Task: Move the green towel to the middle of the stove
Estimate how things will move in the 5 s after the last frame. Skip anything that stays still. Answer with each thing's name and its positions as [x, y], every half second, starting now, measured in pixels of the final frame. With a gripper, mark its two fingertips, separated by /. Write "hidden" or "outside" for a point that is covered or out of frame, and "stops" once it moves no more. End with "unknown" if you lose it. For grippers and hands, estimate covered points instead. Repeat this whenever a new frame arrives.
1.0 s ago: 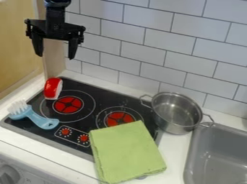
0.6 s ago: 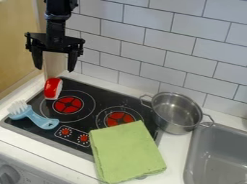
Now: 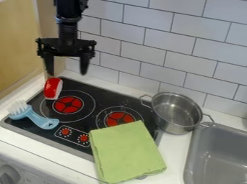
green towel: [126, 151] [126, 151] [126, 151] [126, 151] [126, 151] [127, 149] [123, 142] [112, 127] [101, 112] [96, 104] [94, 101]
black robot gripper: [51, 75]/[83, 75] [80, 89]/[114, 93] [103, 119]/[139, 118] [104, 134]/[139, 133] [105, 142]/[139, 142] [107, 142]/[139, 142] [104, 136]/[135, 137] [94, 122]/[123, 122] [84, 108]/[112, 107] [79, 101]/[105, 100] [76, 98]/[103, 96]

